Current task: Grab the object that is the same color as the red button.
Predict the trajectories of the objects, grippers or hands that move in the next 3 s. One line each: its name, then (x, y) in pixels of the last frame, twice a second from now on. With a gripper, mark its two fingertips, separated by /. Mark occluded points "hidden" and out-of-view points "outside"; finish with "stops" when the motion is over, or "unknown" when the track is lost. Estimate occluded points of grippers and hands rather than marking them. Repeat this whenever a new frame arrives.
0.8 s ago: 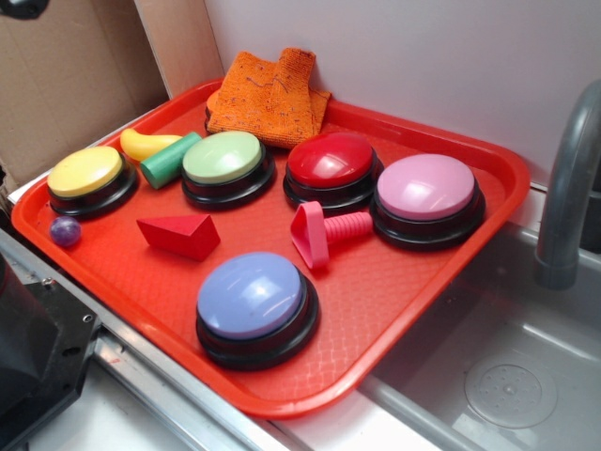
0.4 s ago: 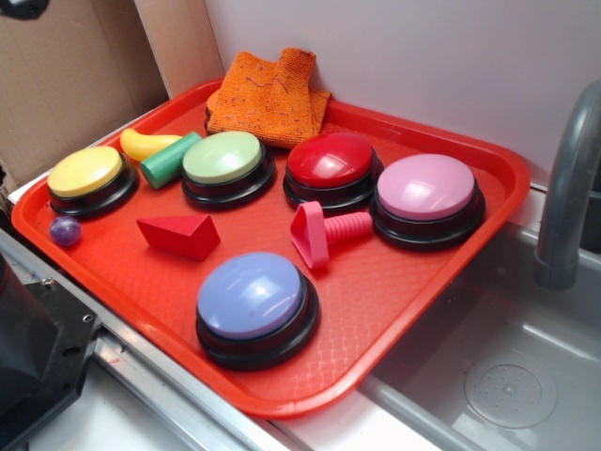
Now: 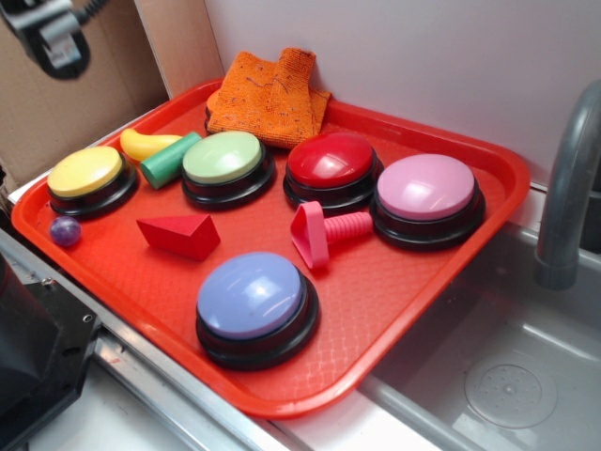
red triangular block: (181, 236) (181, 236) (181, 236) (181, 236) (180, 236) (173, 235) (144, 198)
robot's right gripper: (54, 47)/(83, 73) (145, 106)/(149, 153) (173, 164)/(161, 214) (188, 213)/(177, 264) (189, 225)/(183, 269) (188, 234)/(186, 260) (156, 200)/(167, 220)

